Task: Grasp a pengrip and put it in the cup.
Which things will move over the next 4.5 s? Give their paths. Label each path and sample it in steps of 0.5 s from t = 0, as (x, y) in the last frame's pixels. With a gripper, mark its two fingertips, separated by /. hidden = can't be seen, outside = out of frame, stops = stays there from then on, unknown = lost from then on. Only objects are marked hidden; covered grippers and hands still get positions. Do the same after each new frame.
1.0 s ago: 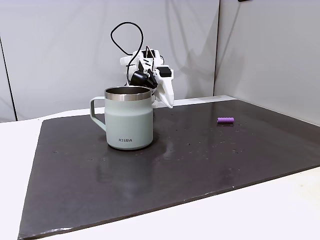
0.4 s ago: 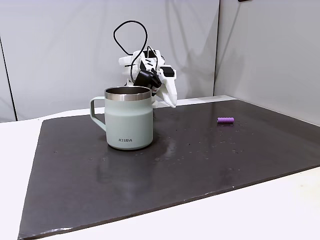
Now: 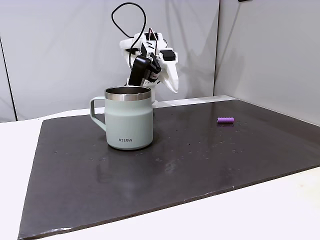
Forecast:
purple pen grip: (226, 120) (226, 120) (226, 120) (226, 120) (225, 119) (216, 110) (190, 80) (152, 67) (133, 73) (133, 82)
white robot gripper: (177, 92)/(175, 93) (194, 101)/(193, 100) (213, 108)/(208, 105) (229, 115)/(221, 110) (228, 122)/(220, 118) (217, 112)/(214, 109) (191, 81)/(187, 79) (153, 68)/(150, 66) (136, 69)/(130, 69) (139, 68)/(127, 71)

